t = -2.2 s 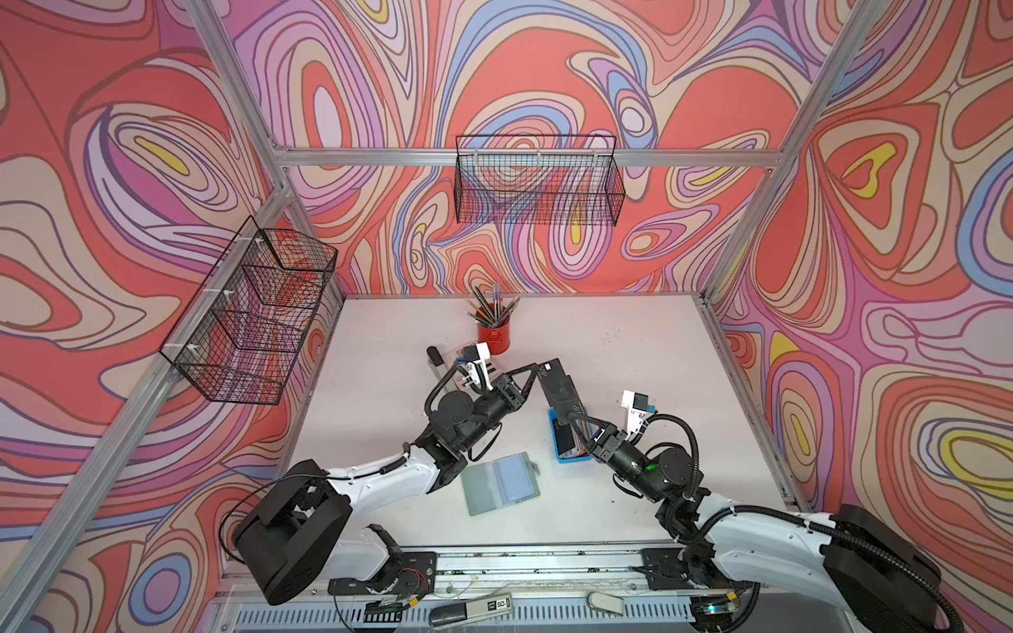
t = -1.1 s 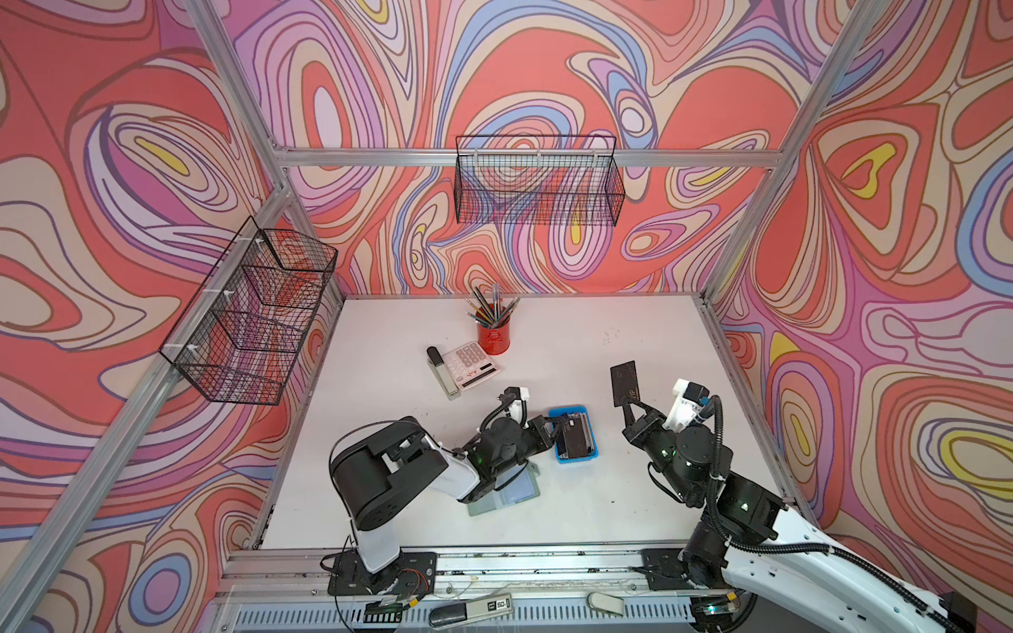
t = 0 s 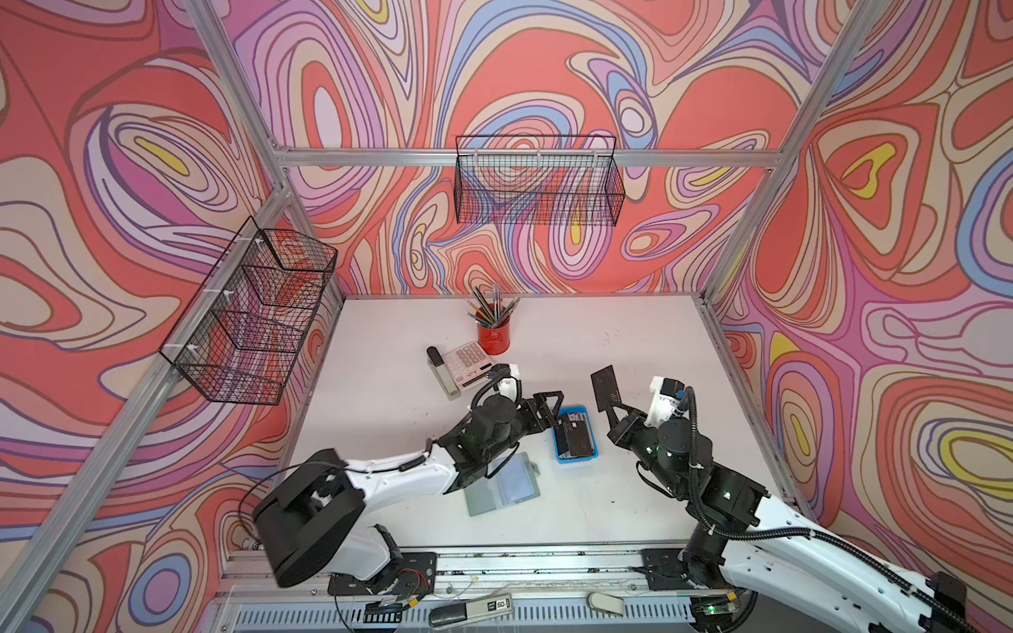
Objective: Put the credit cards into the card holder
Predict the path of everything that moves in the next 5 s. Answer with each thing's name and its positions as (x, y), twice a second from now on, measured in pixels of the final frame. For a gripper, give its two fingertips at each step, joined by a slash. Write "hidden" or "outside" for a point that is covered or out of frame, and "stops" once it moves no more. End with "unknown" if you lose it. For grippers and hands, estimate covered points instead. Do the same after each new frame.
black credit card: (605, 388) (563, 426) (522, 465) (503, 479) (498, 480) (499, 480) (503, 479) (508, 479) (505, 479) (496, 476) (486, 468)
robot's left gripper: (543, 400)/(563, 395) (453, 451)/(477, 443) (449, 491)/(470, 484) (456, 490)/(469, 484) (459, 488)/(471, 482) (461, 487)/(471, 483) (462, 487)/(471, 483) (460, 490)/(475, 483) (444, 481)/(463, 472) (441, 481)/(460, 472) (437, 476)/(456, 465)
robot's right gripper: (606, 401)/(606, 401) (534, 469)/(534, 469) (515, 490)/(515, 490) (508, 491)/(508, 491) (502, 495)/(502, 495) (496, 496)/(496, 496) (496, 486)/(515, 492) (510, 476)/(537, 482) (506, 494)/(532, 497) (473, 500)/(497, 503) (472, 486)/(495, 488)

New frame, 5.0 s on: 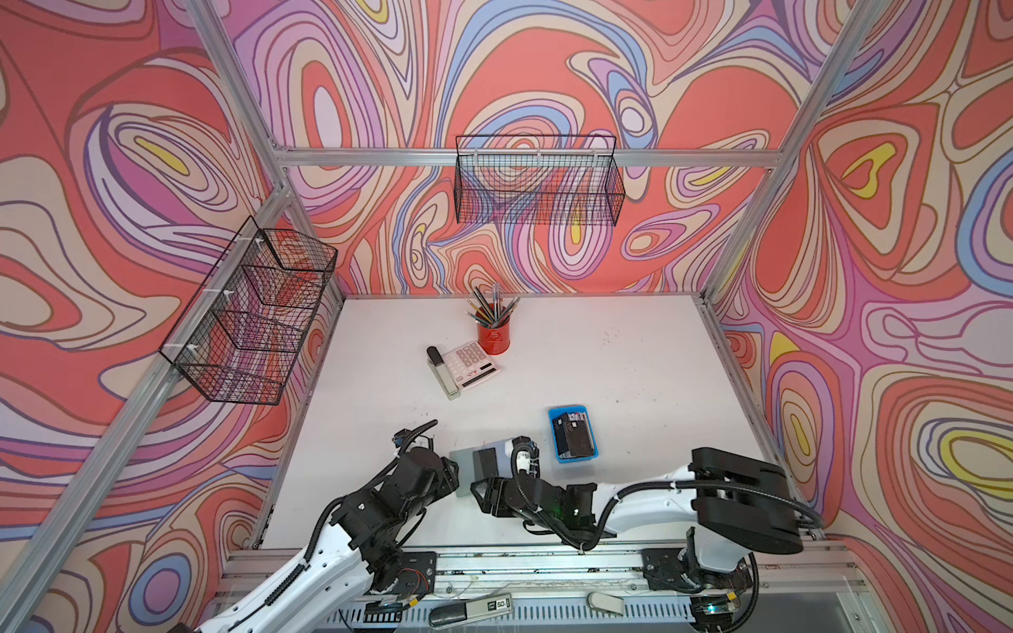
robot's left gripper: (437, 476)/(456, 465) (448, 471)/(463, 463) (456, 468)/(465, 462) (460, 467)/(468, 462) (452, 470)/(468, 462) (454, 474)/(467, 468) (459, 471)/(469, 467) (451, 468)/(461, 463) (457, 448)/(465, 444) (481, 448)/(487, 445) (477, 452)/(482, 449)
robot's right gripper: (472, 486)/(495, 488) (482, 459)/(502, 460) (478, 463)/(492, 464) (473, 464)/(485, 464) (484, 456)/(504, 455) (497, 460)/(517, 459) (489, 461)/(508, 461) (476, 465)/(494, 465) stops

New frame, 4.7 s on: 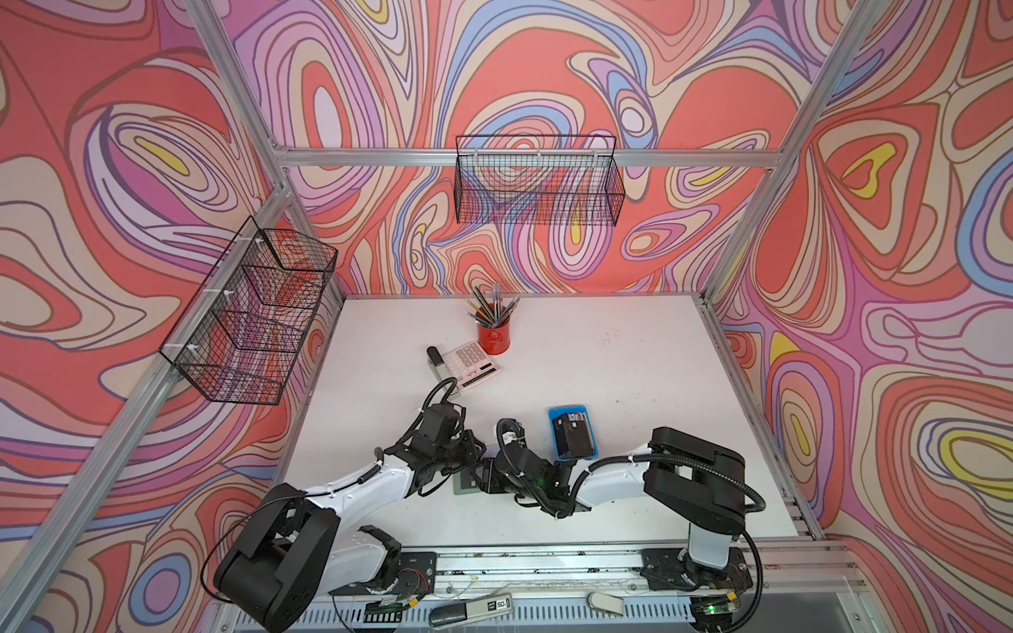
robot's left gripper: (480, 450)/(485, 448) (477, 451)/(482, 449) (473, 447)/(479, 444) (439, 446)/(450, 440) (396, 453)/(416, 444) (395, 456)/(417, 448) (500, 440)/(514, 439) (558, 437)/(567, 435) (564, 436)/(573, 434) (571, 438)/(574, 437) (573, 435)/(577, 433)
robot's right gripper: (470, 470)/(484, 470) (484, 463)/(500, 464) (466, 468)/(481, 469) (453, 473)/(469, 472) (497, 423)/(521, 421) (563, 419)/(595, 421) (574, 421)/(601, 424) (620, 414)/(640, 425) (622, 419)/(640, 430) (618, 417)/(636, 428) (612, 412)/(628, 421)

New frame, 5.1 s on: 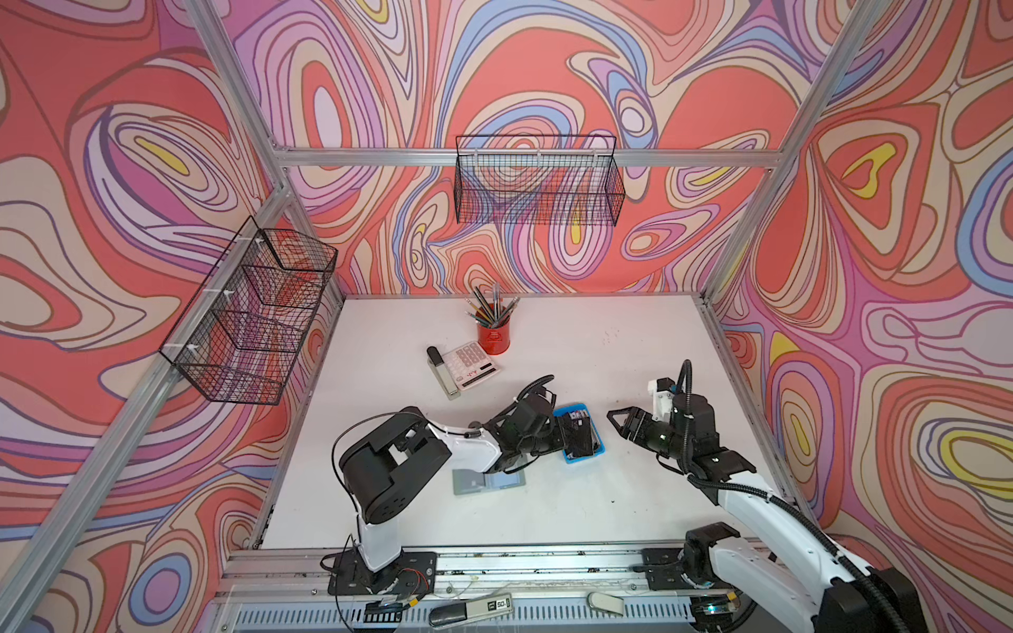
black credit card: (579, 434) (581, 434) (582, 432) (581, 432) (555, 421) (518, 446) (500, 458) (483, 464) (480, 464) (480, 464) (489, 461)
robot's left gripper: (573, 435)/(577, 434) (574, 435)/(578, 433) (575, 434)/(579, 433) (574, 434)/(579, 432) (502, 410)/(519, 409) (419, 473)/(442, 469) (419, 487)/(443, 481) (429, 484)/(445, 477) (436, 482)/(451, 474) (439, 482)/(451, 476) (448, 478)/(458, 472)
robot's right gripper: (609, 414)/(624, 421) (598, 427)/(608, 432) (588, 434)/(595, 436) (590, 433)/(590, 433) (571, 411)/(571, 411) (517, 450)/(517, 450) (504, 458)/(504, 458) (489, 465)/(489, 465) (485, 465)/(485, 465) (485, 463)/(485, 463) (496, 458)/(496, 458)

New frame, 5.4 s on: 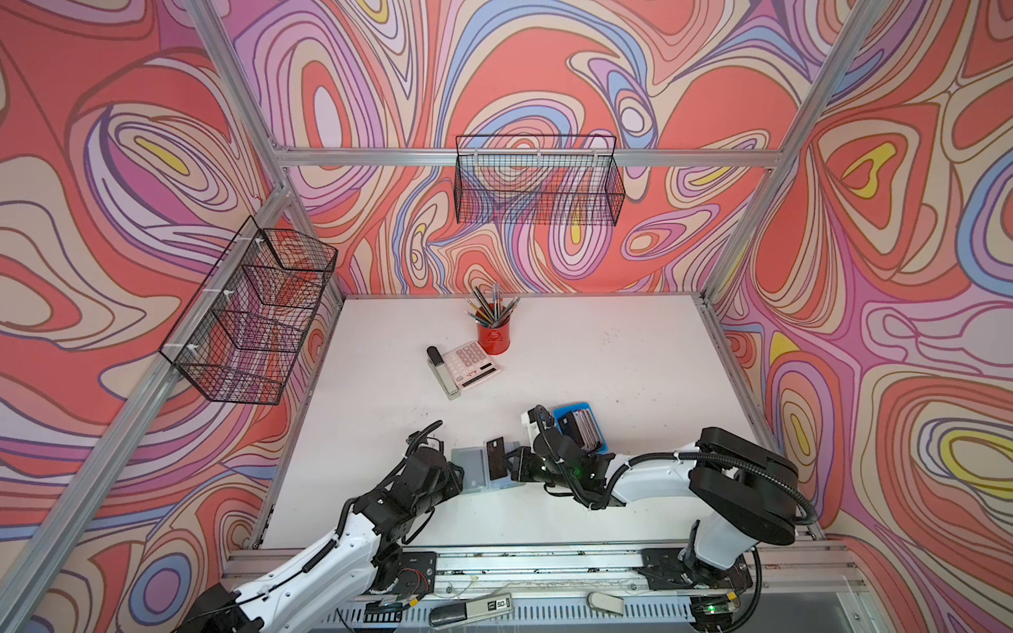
robot's right gripper: (501, 458)/(501, 458) (501, 461)/(501, 461) (494, 462)/(494, 462) (504, 464)/(504, 464) (500, 465)/(500, 465) (494, 464)/(494, 464) (491, 466)/(491, 466) (485, 467)/(485, 467) (497, 462)/(509, 465) (491, 464)/(502, 466) (483, 469)/(492, 470)

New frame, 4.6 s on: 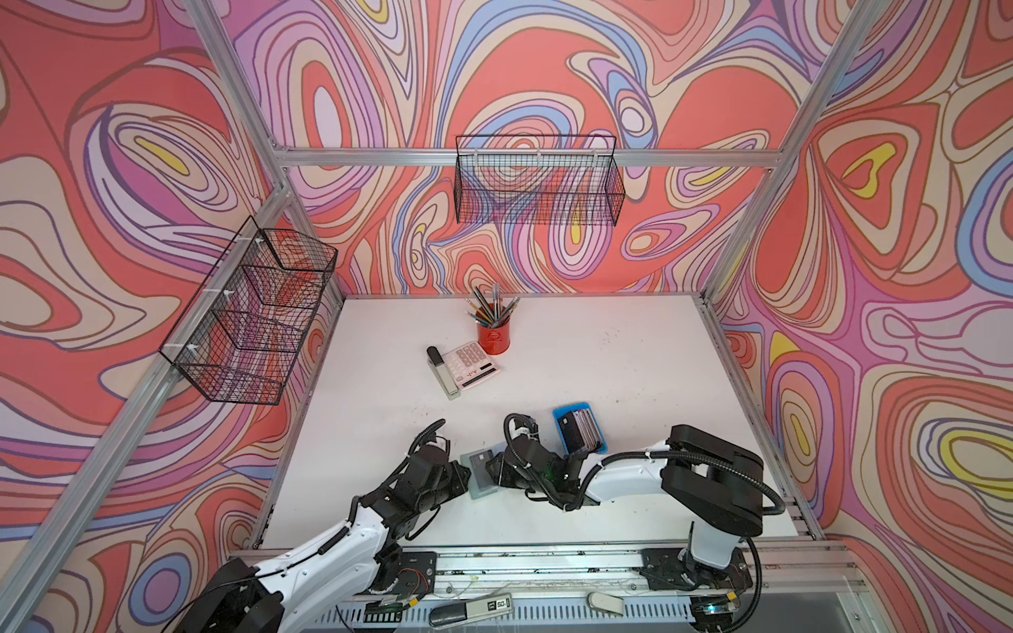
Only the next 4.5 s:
robot's left gripper: (465, 474)/(470, 472) (467, 473)/(468, 473) (453, 462)/(464, 458) (445, 474)/(459, 470) (453, 481)/(466, 476) (457, 478)/(470, 474) (451, 469)/(465, 464) (473, 444)/(483, 440) (484, 441)/(493, 437) (487, 451)/(495, 447)
robot's right gripper: (487, 466)/(497, 467) (483, 469)/(493, 470) (499, 452)/(515, 453) (510, 460)/(531, 459) (505, 466)/(523, 465) (496, 468)/(511, 468) (489, 472)/(500, 471) (485, 477)/(495, 476) stops

